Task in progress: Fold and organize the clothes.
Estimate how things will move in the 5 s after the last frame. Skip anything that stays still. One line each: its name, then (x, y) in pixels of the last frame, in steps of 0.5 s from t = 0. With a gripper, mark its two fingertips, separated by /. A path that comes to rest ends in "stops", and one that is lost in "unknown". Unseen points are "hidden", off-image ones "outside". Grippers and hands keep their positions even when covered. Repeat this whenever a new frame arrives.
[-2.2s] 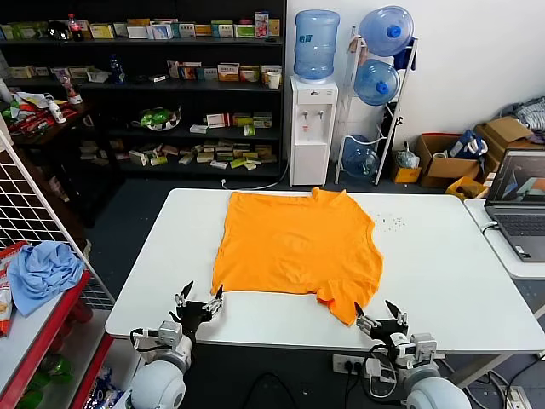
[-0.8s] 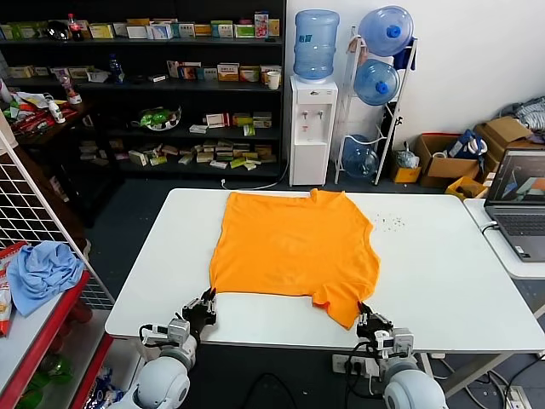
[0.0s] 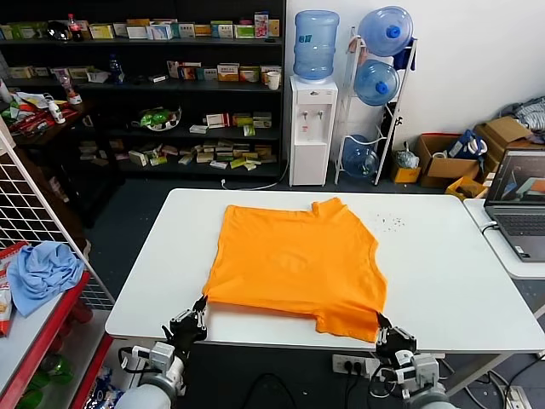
orange T-shirt: (296, 264) (299, 261) (298, 249) (297, 246) (297, 246) (298, 247) (300, 252) (302, 265) (304, 278) stops
robot's left gripper: (205, 295)/(207, 295) (211, 287)/(213, 287) (210, 265)/(212, 266) (212, 260)/(219, 262) (202, 269)/(226, 275) (202, 276)/(225, 281) (213, 283)/(220, 284) (209, 295)/(211, 295) (204, 312)/(212, 314) (198, 294)/(224, 302) (208, 247)/(236, 253)
robot's right gripper: (383, 316)/(380, 316) (385, 290)/(382, 291) (384, 261)/(381, 262) (381, 253)/(371, 255) (396, 268)/(369, 273) (390, 282)/(374, 286) (389, 290)/(387, 291) (400, 304)/(397, 305) (405, 313)/(395, 316) (414, 283)/(384, 289) (401, 245)/(373, 249)

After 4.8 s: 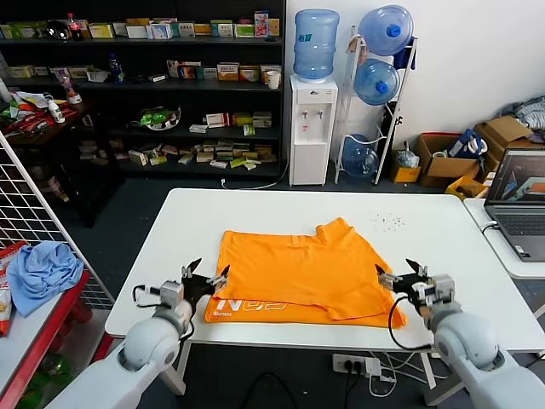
orange T-shirt: (304, 278) (304, 278) (303, 278) (301, 277) (298, 276) (296, 278) (298, 290) (298, 295) stops
robot's left gripper: (201, 262)/(230, 269) (214, 233)/(240, 238) (211, 233)/(237, 236) (217, 236)/(229, 238) (222, 235)/(224, 236) (218, 236)/(219, 236) (209, 264)/(211, 265) (202, 280)/(212, 283) (192, 288)/(219, 292) (179, 273)/(209, 276) (189, 279)/(219, 280)
robot's right gripper: (407, 257)/(377, 261) (392, 234)/(365, 237) (369, 234)/(347, 236) (353, 232)/(345, 233) (348, 229)/(346, 229) (364, 236)/(362, 236) (377, 270)/(375, 270) (381, 282)/(369, 285) (388, 280)/(359, 288) (390, 281)/(359, 288) (392, 284)/(361, 292)

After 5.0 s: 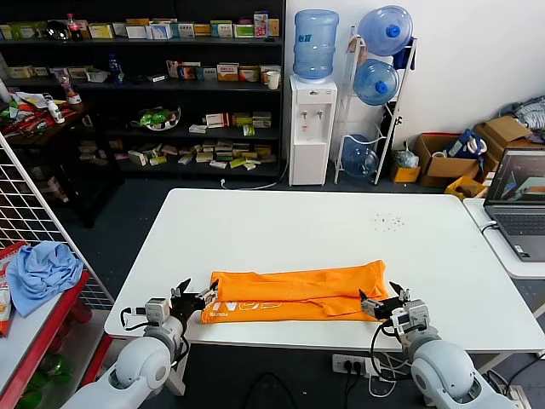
orange T-shirt: (298, 295) (298, 295) (298, 295) (291, 294) (235, 287) (224, 285) (244, 286) (258, 286) (265, 288) stops
robot's left gripper: (189, 279)/(219, 280) (195, 293)/(223, 294) (209, 295)/(221, 296) (209, 289)/(212, 289) (157, 271)/(160, 271) (150, 260)/(152, 260) (213, 264)/(215, 264) (267, 264)/(270, 264) (297, 269)/(306, 269) (272, 258)/(299, 258) (220, 271)/(248, 275)
robot's right gripper: (392, 284)/(361, 292) (390, 283)/(359, 290) (390, 281)/(359, 287) (388, 277)/(357, 283) (389, 271)/(357, 277) (392, 271)/(360, 277) (394, 267)/(363, 273) (396, 267)/(364, 271) (395, 265)/(364, 270) (394, 265)/(363, 270) (389, 267)/(358, 274)

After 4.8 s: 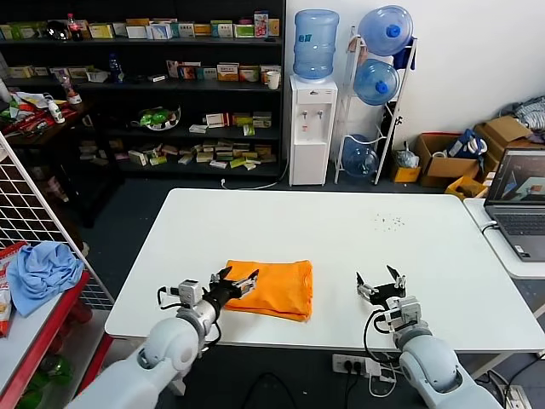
orange T-shirt: (267, 289) (267, 289) (267, 289) (256, 287) (245, 285) (221, 280) (177, 271) (133, 262) (120, 257) (158, 260) (209, 266)
robot's left gripper: (237, 267)/(266, 270) (209, 279)/(235, 282) (211, 282)/(236, 284) (226, 287)/(240, 288) (229, 287)/(232, 287) (183, 272)/(186, 273) (105, 249)/(107, 250) (66, 226)/(69, 228) (107, 234)/(110, 236) (170, 250)/(173, 251) (239, 257)/(242, 257)
robot's right gripper: (390, 267)/(359, 273) (389, 267)/(359, 275) (390, 266)/(359, 274) (389, 264)/(359, 271) (391, 263)/(360, 270) (389, 262)/(358, 270) (385, 257)/(354, 265) (383, 258)/(352, 265) (386, 262)/(355, 269) (390, 262)/(359, 269) (397, 255)/(365, 262)

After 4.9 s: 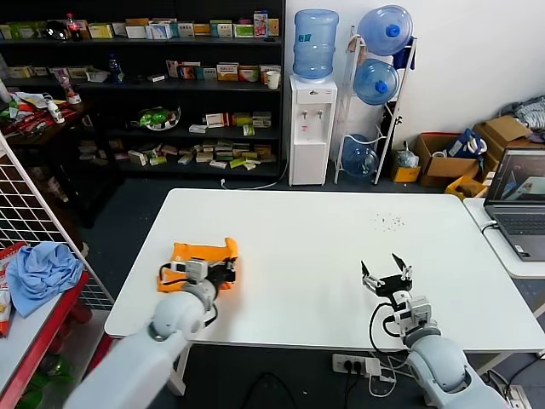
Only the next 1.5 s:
orange T-shirt: (198, 267) (250, 264) (267, 264) (275, 264)
robot's left gripper: (225, 257)/(228, 258) (286, 252)/(288, 252) (312, 244)/(327, 244) (263, 243)/(293, 247)
robot's right gripper: (394, 256)/(363, 263) (411, 254)/(378, 259) (423, 253)/(390, 257) (423, 250)/(390, 255)

